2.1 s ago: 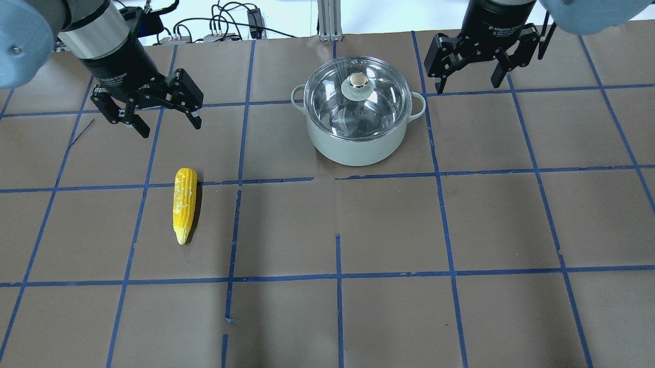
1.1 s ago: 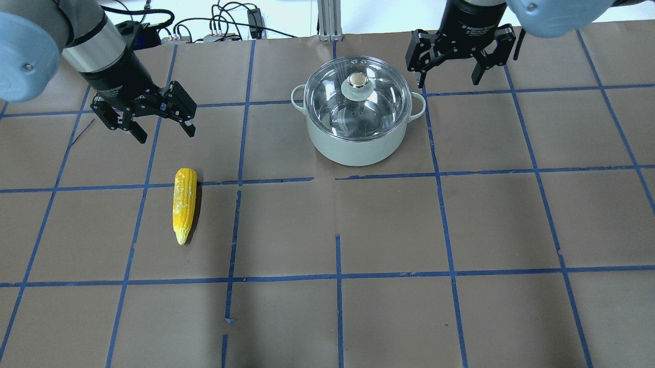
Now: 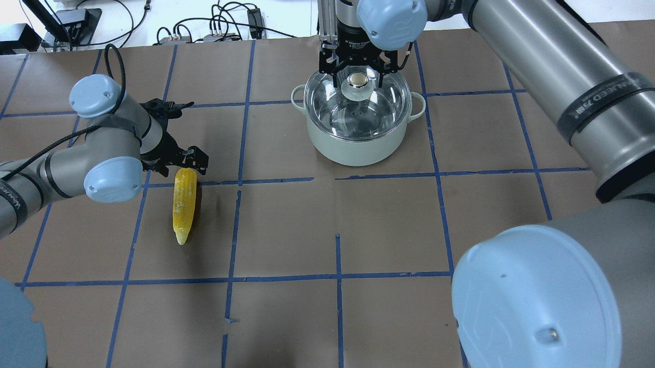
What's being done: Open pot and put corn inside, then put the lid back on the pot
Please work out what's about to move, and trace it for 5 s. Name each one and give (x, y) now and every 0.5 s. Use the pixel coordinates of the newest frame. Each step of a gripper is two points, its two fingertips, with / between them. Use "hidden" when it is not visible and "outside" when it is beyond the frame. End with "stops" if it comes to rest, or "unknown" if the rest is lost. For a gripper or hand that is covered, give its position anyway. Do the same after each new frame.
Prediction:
yellow corn cob: (184, 204) (184, 204) (184, 204) (181, 198) (170, 187) (195, 164) (231, 138) (268, 112) (334, 93) (344, 99) (346, 104)
glass pot lid: (358, 97) (358, 97) (358, 97) (359, 93) (384, 74) (413, 68) (443, 66) (472, 64) stops
robot's left gripper: (169, 172)/(203, 170) (169, 183)/(203, 182) (169, 189)/(202, 186) (176, 183)/(191, 182) (167, 167)/(180, 166) (161, 144)/(172, 143) (216, 105)/(226, 104) (297, 81)/(306, 80) (324, 73)/(333, 71) (334, 83)/(343, 81) (331, 91)/(363, 84)
robot's right gripper: (339, 86)/(379, 86) (341, 89)/(379, 90) (344, 87)/(376, 88) (349, 82)/(370, 83) (367, 59)/(390, 59) (438, 45)/(461, 43) (466, 50)/(488, 47) stops

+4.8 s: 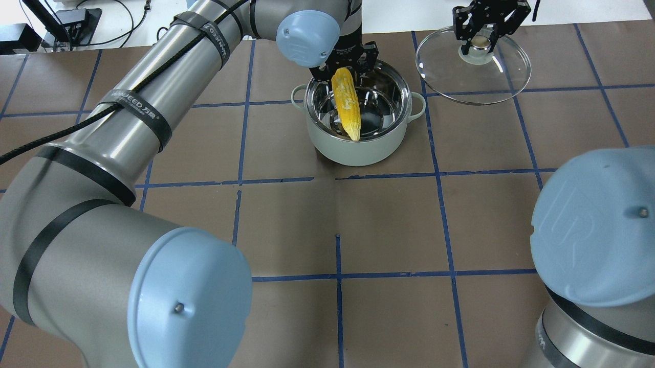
glass pot lid: (473, 65) (467, 66) (461, 67) (443, 72) (412, 82) (380, 92) (365, 96) (360, 98) stops
robot's left gripper: (333, 87)/(353, 83) (330, 91)/(366, 85) (290, 77)/(330, 79) (229, 96)/(271, 97) (193, 113)/(239, 111) (180, 121)/(227, 119) stops
robot's right gripper: (466, 52)/(488, 49) (466, 51)/(488, 49) (462, 51)/(485, 49) (425, 58)/(448, 56) (373, 74)/(396, 72) (359, 84)/(381, 83) (353, 84)/(375, 83) (350, 88)/(371, 87) (352, 88)/(373, 87) (352, 87)/(373, 87) (345, 86)/(376, 86)

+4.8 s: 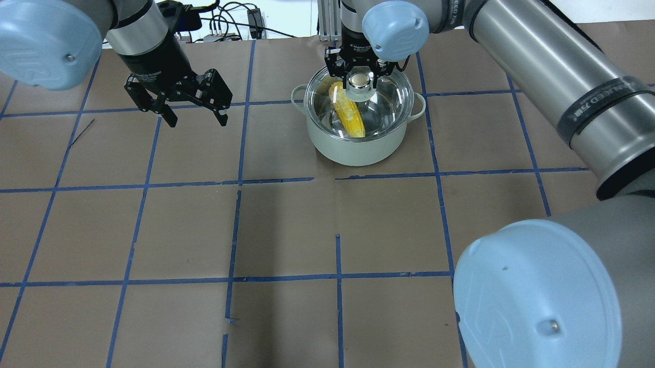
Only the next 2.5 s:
robot's right gripper: (348, 87)/(373, 87) (349, 76)/(383, 76) (374, 55)/(409, 56) (408, 63)/(454, 58) (438, 77)/(490, 69) (442, 94)/(494, 89)

